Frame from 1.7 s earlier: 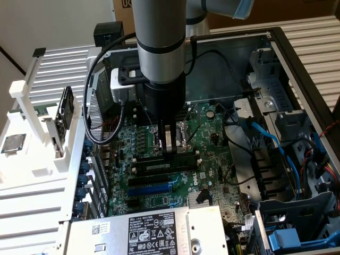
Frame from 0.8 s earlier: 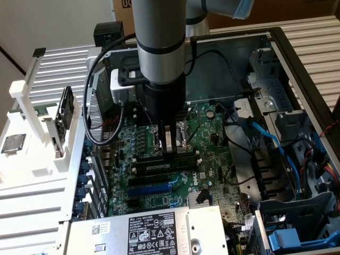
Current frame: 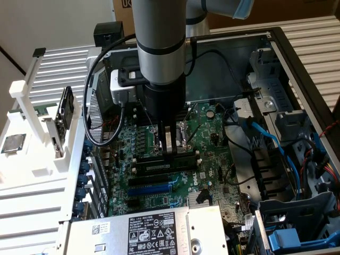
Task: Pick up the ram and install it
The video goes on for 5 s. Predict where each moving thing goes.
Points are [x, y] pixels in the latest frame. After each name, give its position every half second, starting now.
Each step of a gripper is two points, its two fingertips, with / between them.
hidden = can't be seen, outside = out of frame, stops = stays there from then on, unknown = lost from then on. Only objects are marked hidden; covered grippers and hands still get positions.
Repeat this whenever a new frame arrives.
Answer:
black robot gripper: [170, 161]/[170, 159] [170, 161]/[170, 159] [170, 161]/[170, 159] [170, 161]/[170, 159] [171, 162]/[171, 160] [171, 162]/[171, 160] [171, 162]/[171, 160] [171, 162]/[171, 160] [170, 158]/[170, 156] [169, 153]/[169, 151] [169, 153]/[170, 151]

